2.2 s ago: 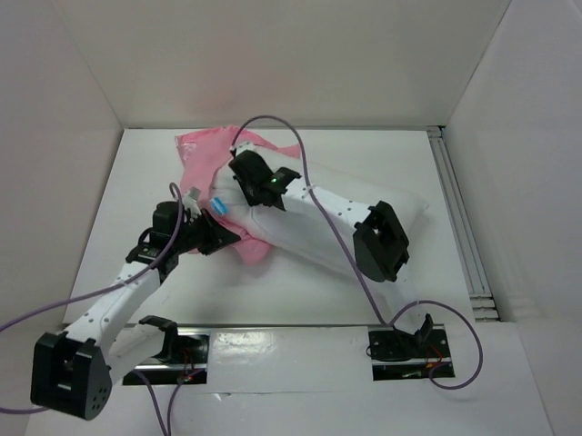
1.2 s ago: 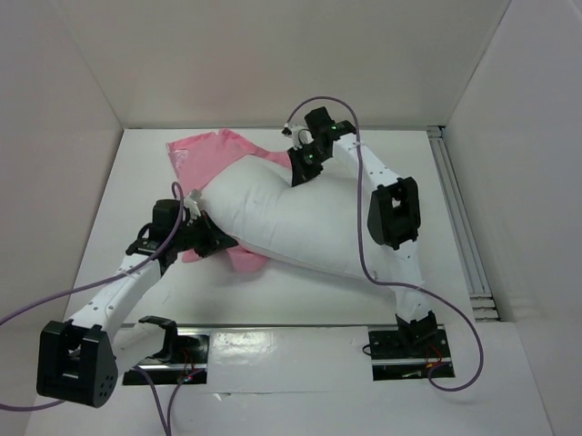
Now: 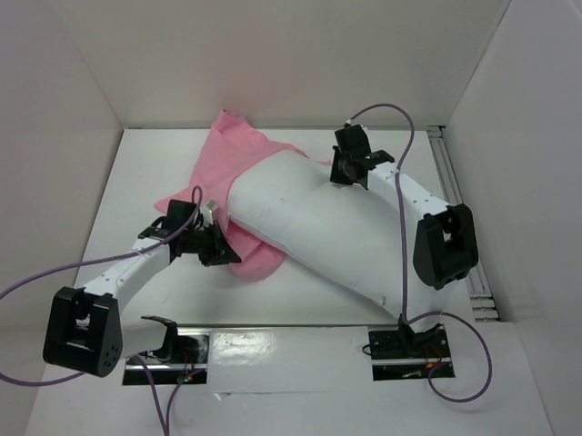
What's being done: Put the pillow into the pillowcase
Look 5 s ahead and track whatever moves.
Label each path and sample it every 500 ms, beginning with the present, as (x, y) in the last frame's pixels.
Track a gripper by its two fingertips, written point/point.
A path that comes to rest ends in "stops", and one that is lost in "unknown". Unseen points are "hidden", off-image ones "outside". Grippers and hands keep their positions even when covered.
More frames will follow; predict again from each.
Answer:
white pillow: (331, 226) (323, 227) (321, 227) (320, 227) (318, 230) (315, 236) (309, 243) stops
pink pillowcase: (236, 193) (240, 192) (239, 192) (238, 192) (231, 194) (229, 197) (223, 201) stops
robot's left gripper: (240, 260)/(240, 260) (213, 215)/(228, 213) (201, 213)/(218, 210) (216, 191)/(216, 191) (270, 218)/(270, 218) (243, 151)/(265, 151) (230, 157)/(253, 160) (224, 156)/(242, 159) (224, 157)/(246, 159) (226, 165)/(247, 167) (232, 162)/(232, 162)
robot's right gripper: (336, 178)/(336, 178) (323, 175)/(323, 175) (320, 175)/(320, 175) (318, 176)/(318, 176) (310, 178)/(310, 178) (307, 184)/(307, 184) (301, 188)/(301, 188) stops

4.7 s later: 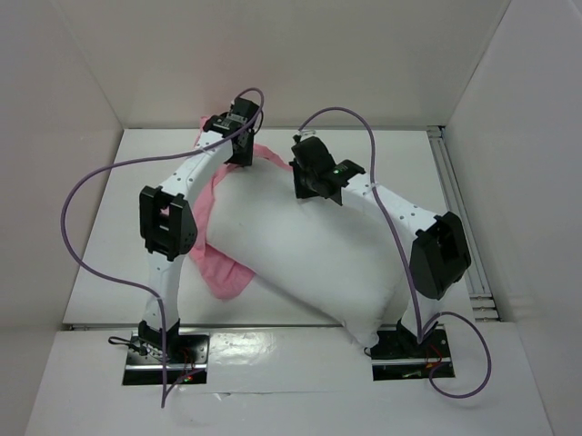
white pillow: (306, 244) (307, 244) (308, 245) (319, 254) (324, 255) (322, 255) (319, 254) (322, 253) (323, 253) (322, 253) (320, 217)
pink pillowcase: (222, 203) (222, 202) (223, 200) (234, 198) (237, 198) (242, 193) (248, 187) (248, 183) (248, 182) (248, 180) (235, 176)
robot's left gripper: (227, 163)/(241, 164) (233, 162)/(233, 162) (278, 151)/(278, 151) (277, 186)/(277, 186) (279, 174)/(279, 174) (302, 182)/(302, 182) (309, 191)/(315, 191) (205, 192)/(236, 183) (186, 249)/(210, 233) (215, 232)/(215, 232) (219, 224)/(219, 224)
robot's right gripper: (299, 190)/(299, 190) (299, 190)/(299, 190) (295, 187)/(295, 187) (300, 191)/(317, 191) (330, 197)/(363, 203) (316, 214)/(316, 214) (332, 215)/(332, 215) (325, 193)/(353, 195) (322, 159)/(353, 156) (288, 203)/(317, 188) (276, 225)/(277, 225)

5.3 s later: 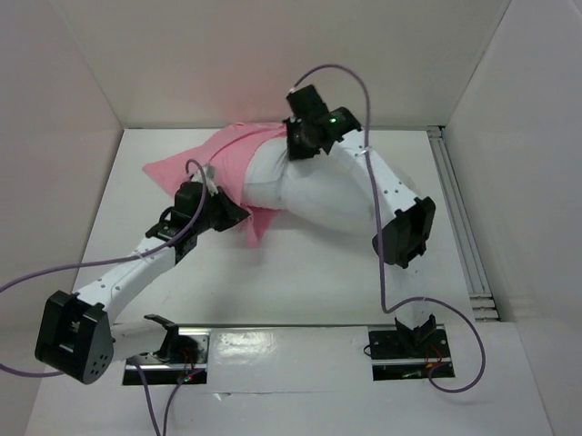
white pillow: (318, 183) (312, 179) (324, 221) (329, 241) (320, 221) (310, 205) (308, 206) (289, 210) (281, 182) (274, 232) (272, 229)
pink pillowcase: (223, 173) (181, 192) (233, 168) (247, 170) (220, 184) (201, 196) (198, 195) (183, 188) (173, 185) (173, 191) (176, 191)
robot's left gripper: (248, 213)/(248, 213) (266, 236)/(266, 236) (297, 138)/(297, 138) (273, 240)/(273, 240) (256, 246)/(260, 245) (229, 175)/(255, 173) (231, 174)/(244, 175) (233, 171)/(233, 171) (303, 144)/(303, 144) (281, 175)/(288, 176) (220, 168)/(246, 174)
robot's right gripper: (290, 159)/(290, 159) (280, 198)/(280, 198) (298, 137)/(298, 137) (276, 213)/(276, 213) (265, 199)/(267, 199) (317, 167)/(349, 177) (372, 205)/(394, 224) (337, 217)/(337, 217) (327, 178)/(327, 178) (323, 237)/(323, 237) (327, 237)/(327, 237)

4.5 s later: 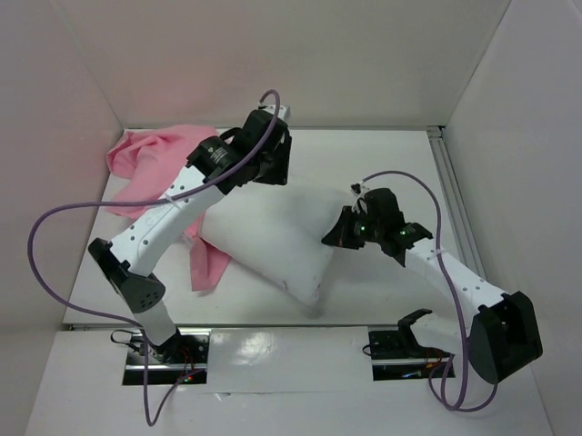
white pillow: (274, 233) (272, 229) (272, 225) (272, 220) (261, 244) (260, 246) (264, 238) (233, 256) (226, 264) (225, 259) (222, 250)
pink pillowcase: (173, 191) (176, 191) (177, 179) (175, 160) (184, 173) (192, 182) (186, 179) (186, 174) (188, 171) (186, 171) (182, 172)
robot's left gripper: (270, 171)/(286, 174) (220, 169)/(245, 175) (217, 166)/(217, 166) (276, 140)/(276, 140) (273, 183)/(273, 183) (245, 165)/(275, 167) (229, 180)/(255, 180) (228, 204)/(255, 204) (219, 235)/(252, 236) (223, 233)/(223, 233) (218, 215)/(218, 215)
robot's right gripper: (324, 240)/(324, 240) (328, 237)/(328, 237) (328, 236)/(328, 236) (314, 167)/(314, 167) (304, 271)/(304, 271) (301, 244)/(330, 233) (331, 185)/(351, 187) (292, 240)/(296, 240) (298, 217)/(322, 217) (280, 203)/(305, 202) (255, 189)/(278, 181)

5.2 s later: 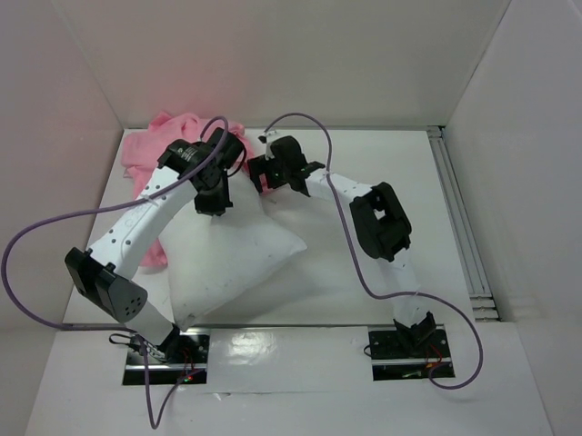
white pillow: (221, 247) (225, 245) (227, 233) (246, 217) (231, 235) (273, 246) (281, 241) (279, 242) (290, 240) (325, 235) (325, 237)
pink pillowcase: (181, 173) (204, 173) (253, 166) (249, 152) (264, 197) (275, 169) (282, 168) (285, 173) stops
robot's left gripper: (217, 214)/(217, 214) (218, 215)/(218, 215) (229, 208)/(229, 208) (237, 179)/(237, 179) (250, 187)/(250, 187) (266, 196)/(266, 196) (284, 206)/(284, 206) (263, 191)/(297, 188) (210, 225)/(234, 217) (220, 230)/(248, 222) (222, 242)/(248, 234)
robot's right gripper: (252, 185)/(274, 176) (273, 189)/(273, 189) (279, 209)/(279, 209) (276, 163)/(276, 163) (302, 239)/(302, 239) (306, 200)/(306, 200) (332, 221)/(332, 221) (348, 179)/(373, 184) (276, 245)/(279, 244) (300, 199)/(332, 195) (272, 219)/(302, 207)

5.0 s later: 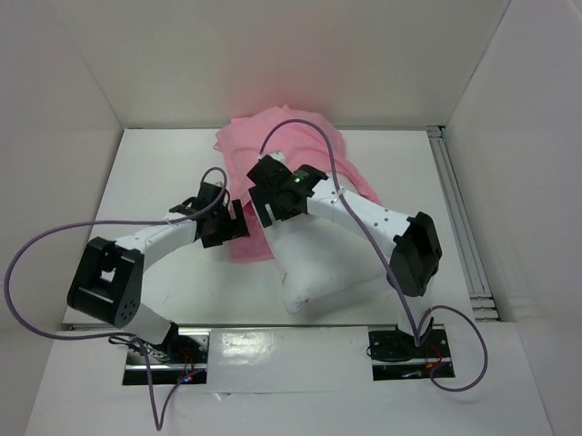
white pillow: (325, 237) (322, 213) (327, 182) (316, 188) (305, 203) (298, 233) (298, 236) (288, 234) (280, 229) (270, 232) (250, 252)
pink pillowcase: (285, 173) (273, 163) (248, 151) (218, 177) (211, 196) (195, 209) (194, 211) (190, 210) (190, 215) (190, 224) (184, 228)
robot's left gripper: (222, 242)/(248, 234) (251, 229)/(251, 229) (284, 206)/(284, 206) (297, 184)/(297, 184) (260, 276)/(271, 273) (240, 188)/(267, 186) (233, 192)/(258, 196) (234, 193)/(234, 193) (309, 158)/(309, 158) (307, 209)/(307, 209) (279, 166)/(309, 172)
robot's right gripper: (272, 219)/(302, 207) (295, 196)/(295, 196) (291, 171)/(291, 171) (291, 127)/(291, 127) (256, 228)/(265, 225) (308, 195)/(335, 195) (359, 223)/(378, 241) (329, 232)/(343, 240) (319, 164)/(319, 164) (298, 241)/(298, 241) (297, 245)/(321, 248)

